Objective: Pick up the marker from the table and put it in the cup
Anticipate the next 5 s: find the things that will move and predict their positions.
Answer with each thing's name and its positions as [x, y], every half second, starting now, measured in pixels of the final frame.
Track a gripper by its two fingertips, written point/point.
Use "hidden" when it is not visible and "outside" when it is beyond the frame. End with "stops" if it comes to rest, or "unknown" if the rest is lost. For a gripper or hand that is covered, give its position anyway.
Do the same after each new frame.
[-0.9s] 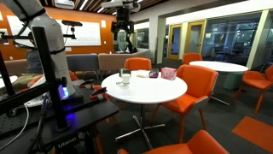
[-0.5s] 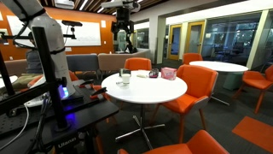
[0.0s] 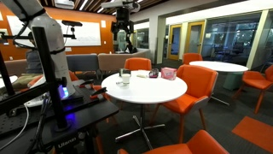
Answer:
gripper: [127, 42]/[116, 41] [123, 46]/[112, 45] [119, 54]/[108, 53] [121, 60]/[112, 59] [119, 68]/[111, 67] [120, 71]/[113, 70] [119, 72]/[113, 70] [117, 73]/[111, 72] [118, 77]/[112, 76] [119, 81]/[113, 79] [119, 83]/[116, 82]

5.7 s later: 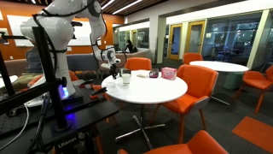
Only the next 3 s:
marker: [117, 78] [116, 73] [119, 71] [122, 71] [122, 74] stops
gripper: [116, 79]/[114, 78] [114, 74]/[113, 73] [116, 68]/[115, 68] [121, 69]/[119, 68] [121, 72]/[120, 72] [123, 75]/[120, 74] [125, 72]/[120, 70]

